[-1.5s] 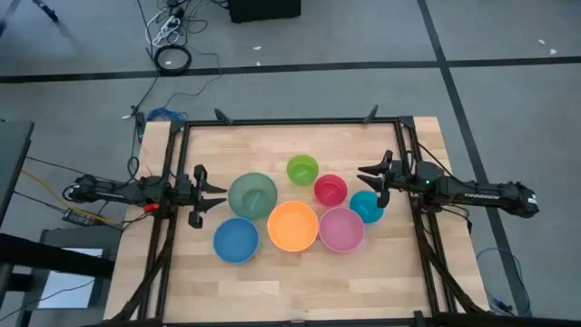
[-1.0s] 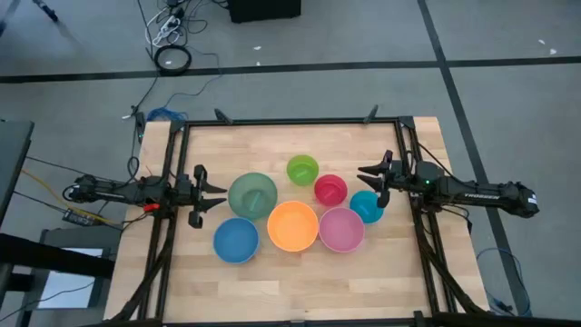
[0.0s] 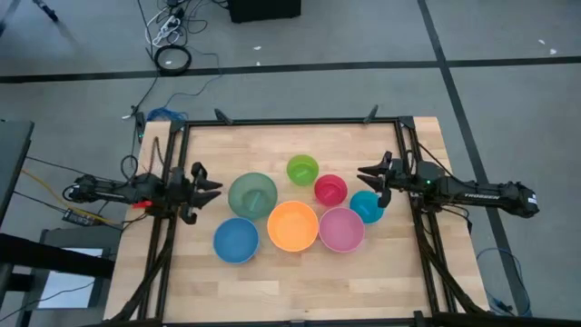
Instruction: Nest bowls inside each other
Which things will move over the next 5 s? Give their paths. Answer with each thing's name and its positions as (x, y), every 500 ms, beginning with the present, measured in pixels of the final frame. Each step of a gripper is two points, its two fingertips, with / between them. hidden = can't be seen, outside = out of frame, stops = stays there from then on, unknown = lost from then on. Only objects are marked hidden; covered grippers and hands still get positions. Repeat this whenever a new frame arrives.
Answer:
orange bowl: (293, 226) (293, 226) (293, 226) (293, 226) (293, 226) (293, 226) (293, 226) (293, 226) (293, 226) (297, 224) (282, 203)
robot's left gripper: (221, 186)/(220, 193) (225, 176)/(226, 184) (236, 168)/(237, 176) (239, 164)/(242, 171) (242, 172)/(245, 179) (238, 183)/(240, 191) (238, 178)/(241, 185) (240, 176)/(243, 183) (240, 173)/(244, 180) (240, 169)/(243, 176) (243, 150)/(248, 157)
robot's right gripper: (357, 175)/(358, 169) (353, 164)/(354, 158) (311, 164)/(312, 158) (286, 171)/(287, 165) (290, 169)/(291, 162) (296, 188)/(300, 175) (295, 205)/(301, 194) (303, 212)/(309, 201) (302, 215)/(307, 204) (304, 210)/(304, 210) (286, 186)/(287, 186)

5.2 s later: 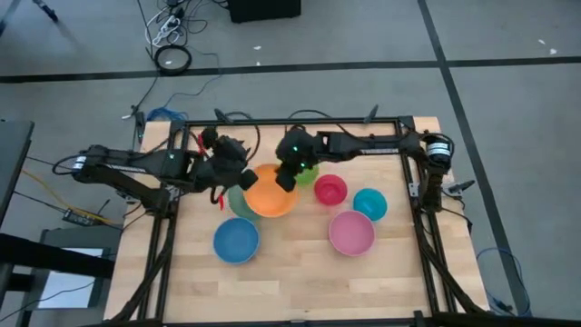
orange bowl: (271, 191) (261, 195) stops
blue bowl: (236, 241) (236, 241) (236, 241) (236, 241) (236, 241) (237, 241) (240, 246) (245, 228) (249, 210) (253, 203) (257, 197)
robot's left gripper: (244, 141)/(250, 147) (238, 127)/(244, 134) (217, 176)/(219, 183) (219, 211)/(224, 216) (217, 217)/(222, 221) (220, 223)/(225, 228) (228, 232)/(231, 234) (234, 222)/(235, 222) (243, 179)/(244, 180) (240, 177)/(246, 183) (238, 181)/(245, 188)
robot's right gripper: (276, 171)/(276, 171) (262, 176)/(263, 174) (277, 169)/(280, 160) (324, 169)/(327, 158) (331, 171)/(335, 157) (332, 176)/(337, 162) (332, 176)/(336, 163) (331, 173)/(336, 161) (331, 172)/(336, 159) (331, 171)/(336, 159) (350, 165)/(355, 154)

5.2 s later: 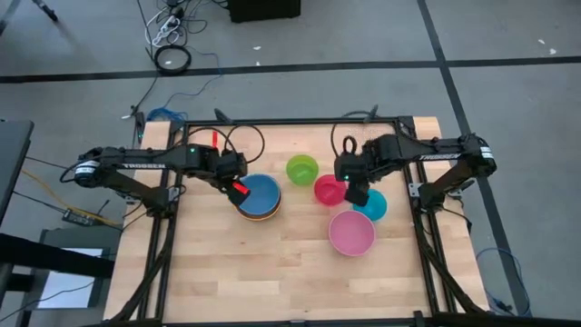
pink bowl: (352, 233) (352, 233) (352, 233) (344, 232) (311, 211) (277, 187) (261, 188) (258, 193) stops
small teal bowl: (369, 204) (369, 204) (372, 203) (378, 199) stops
robot's left gripper: (233, 181)/(239, 188) (232, 180)/(238, 187) (233, 177)/(239, 184) (232, 175)/(239, 182) (241, 172)/(247, 179) (254, 152)/(259, 159) (248, 149)/(253, 157) (245, 153)/(250, 160) (244, 153)/(249, 161) (242, 157)/(247, 164) (239, 167)/(245, 174)
robot's right gripper: (355, 183)/(359, 171) (354, 212)/(357, 202) (349, 219)/(350, 210) (347, 217)/(347, 217) (304, 192)/(304, 192) (275, 164)/(275, 164) (256, 174)/(256, 171) (260, 169)/(263, 158) (262, 172)/(265, 163) (271, 160)/(274, 152) (320, 184)/(322, 176)

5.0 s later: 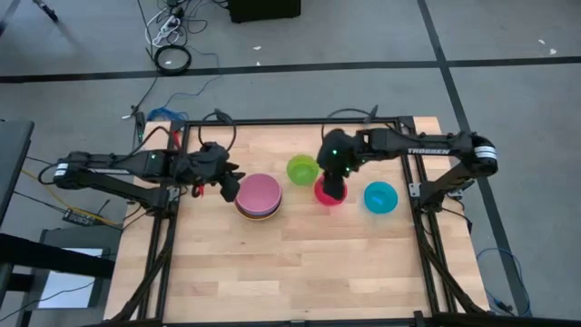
small red bowl: (330, 190) (330, 190) (328, 189) (326, 187) (312, 183) (285, 187) (259, 192) stops
robot's left gripper: (239, 167)/(245, 174) (245, 165)/(250, 173) (245, 164)/(250, 171) (245, 164)/(250, 171) (245, 163)/(251, 170) (255, 149)/(259, 157) (254, 150)/(259, 158) (252, 155)/(257, 162) stops
robot's right gripper: (320, 184)/(322, 176) (327, 204)/(329, 195) (320, 205)/(323, 197) (320, 205)/(320, 203) (302, 195)/(302, 195) (267, 193)/(267, 193) (264, 201)/(263, 195) (300, 185)/(302, 175) (362, 190)/(367, 181) (363, 208)/(368, 201) (359, 209)/(362, 205)

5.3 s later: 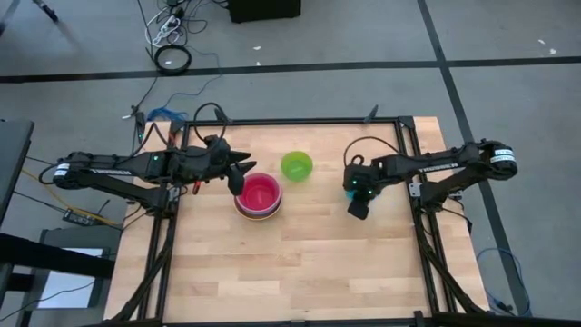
small teal bowl: (362, 187) (295, 175) (267, 179) (261, 187) (258, 192) stops
small lime green bowl: (297, 166) (297, 166) (297, 166) (297, 166) (297, 166) (297, 166) (297, 165) (292, 166) (282, 166) (271, 170) (258, 191)
robot's right gripper: (354, 202)/(354, 202) (294, 191)/(294, 191) (266, 197)/(266, 197) (264, 206)/(263, 201) (274, 192)/(273, 184) (290, 175)/(291, 167) (293, 182)/(295, 172) (294, 180)/(295, 173) (292, 177)/(292, 177) (269, 193)/(269, 193) (262, 204)/(260, 195)

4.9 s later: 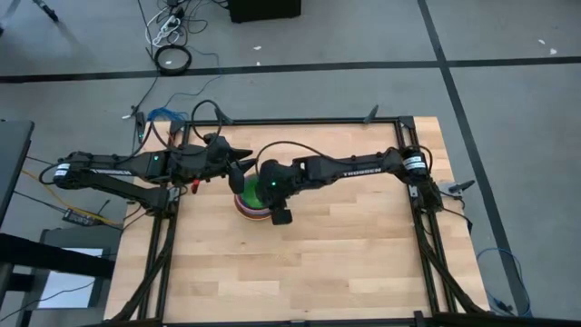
robot's left gripper: (252, 152)/(257, 159) (252, 153)/(257, 160) (254, 148)/(259, 156) (238, 164)/(231, 179) (220, 154)/(216, 168) (213, 167)/(210, 180) (216, 169)/(215, 181) (219, 173)/(219, 184) (222, 182)/(221, 193) (229, 194)/(228, 205) (230, 195)/(229, 206)
robot's right gripper: (262, 205)/(261, 198) (268, 196)/(267, 186) (277, 200)/(274, 190) (341, 193)/(333, 179) (407, 180)/(400, 164) (423, 175)/(417, 161) (396, 176)/(393, 163) (378, 176)/(376, 165) (369, 184)/(367, 174) (359, 197)/(358, 187) (358, 200)/(357, 190)

